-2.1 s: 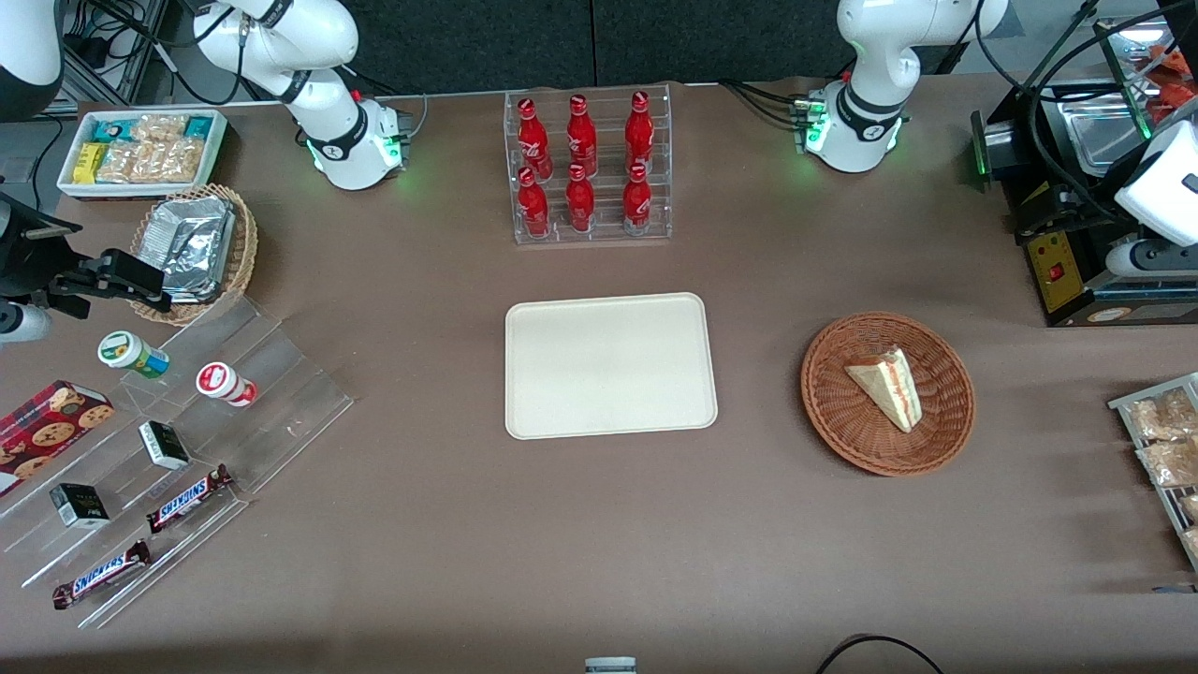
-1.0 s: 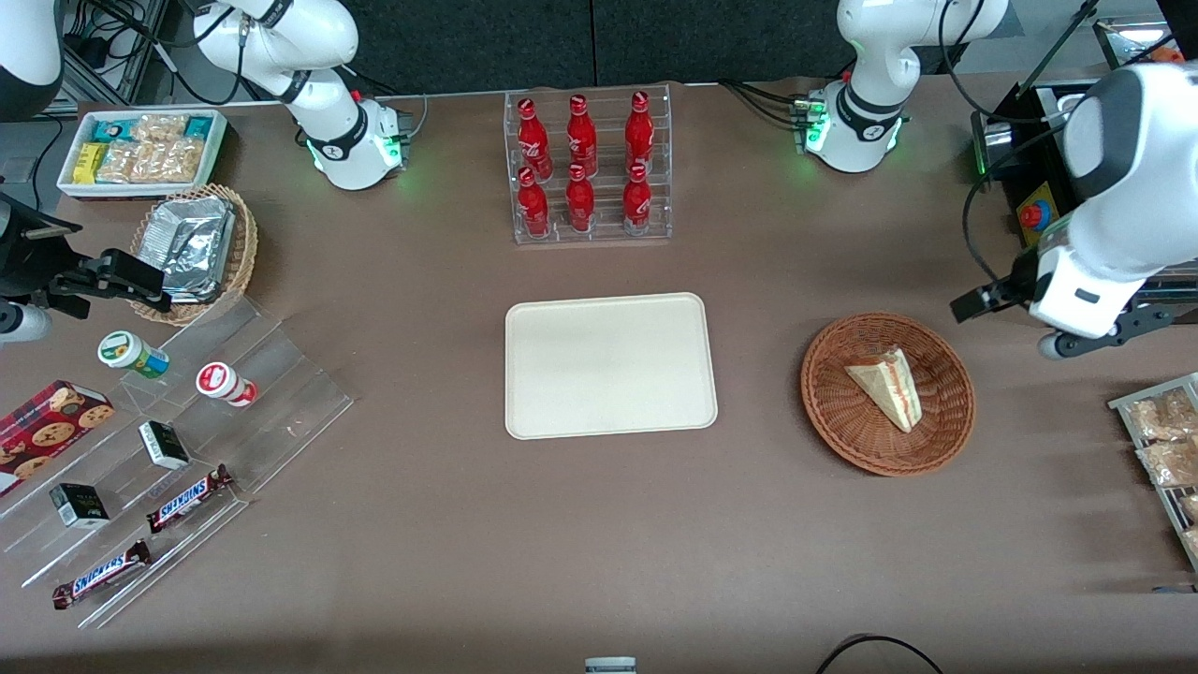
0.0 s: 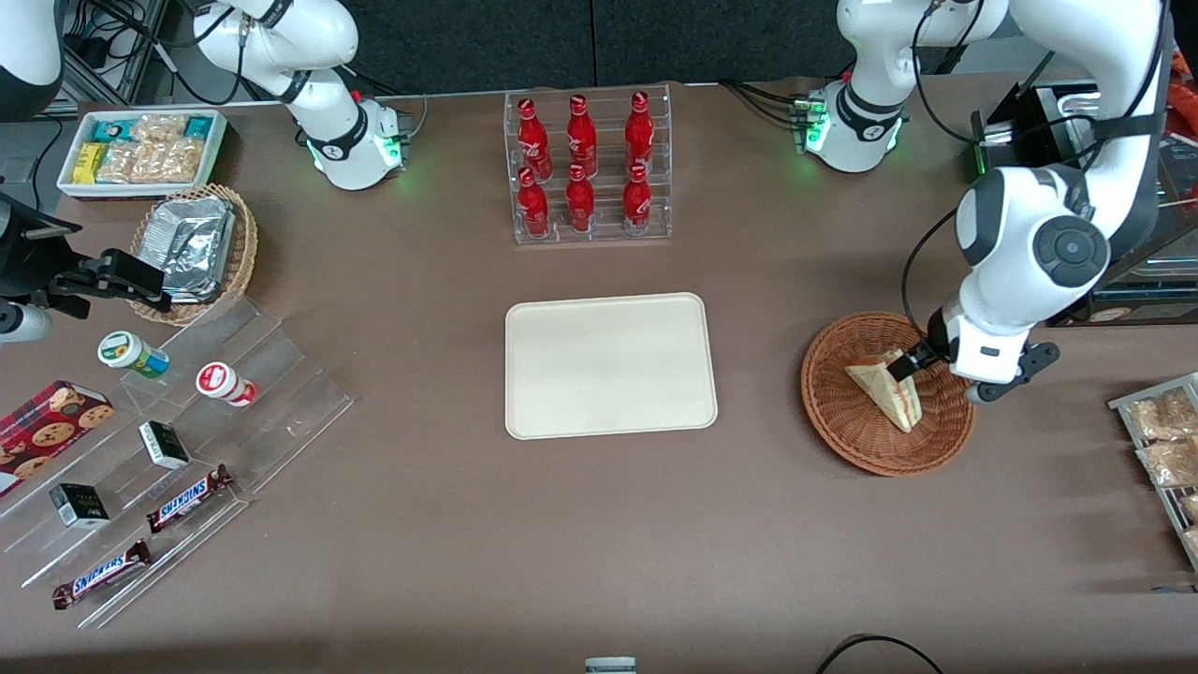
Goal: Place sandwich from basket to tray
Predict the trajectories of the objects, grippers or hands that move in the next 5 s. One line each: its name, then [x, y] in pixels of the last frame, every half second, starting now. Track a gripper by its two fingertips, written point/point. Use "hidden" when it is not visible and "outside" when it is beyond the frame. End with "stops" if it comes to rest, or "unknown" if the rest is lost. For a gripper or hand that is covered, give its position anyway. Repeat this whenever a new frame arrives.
triangular sandwich: [889, 388] [889, 388] [889, 388] [882, 380] [875, 372] [817, 365] [728, 360] [644, 358] [631, 364] stops
gripper: [898, 375]/[942, 346] [882, 386]/[924, 356] [872, 388]/[912, 359] [873, 381]/[899, 362] [892, 354]/[906, 345] [810, 335]/[819, 331] [711, 325]/[721, 323] [638, 329]/[648, 329] [631, 342]/[641, 342] stops

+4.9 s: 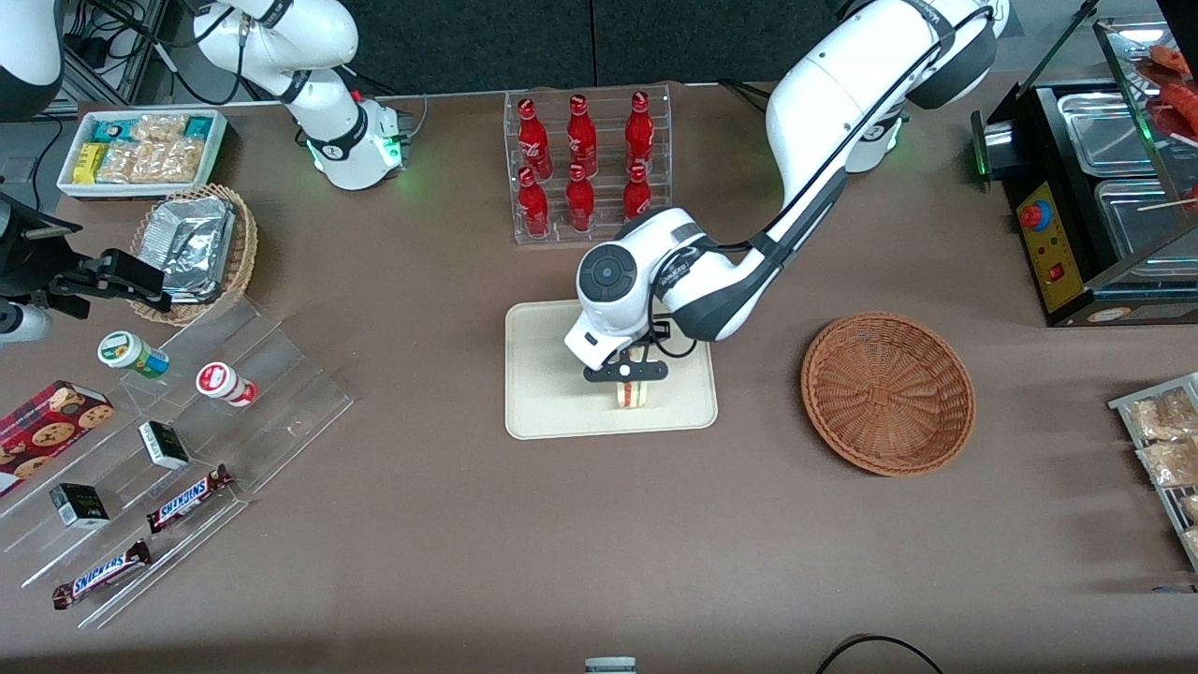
gripper: [629, 347]/[639, 347] [629, 348]/[638, 347] [628, 353]/[638, 351] [629, 353]/[638, 351] [626, 349]/[635, 348] [622, 349]/[642, 347] [605, 353]/[654, 347] [609, 341]/[663, 330] [713, 362]/[773, 339] [841, 342]/[908, 328] [956, 248]/[1031, 249]

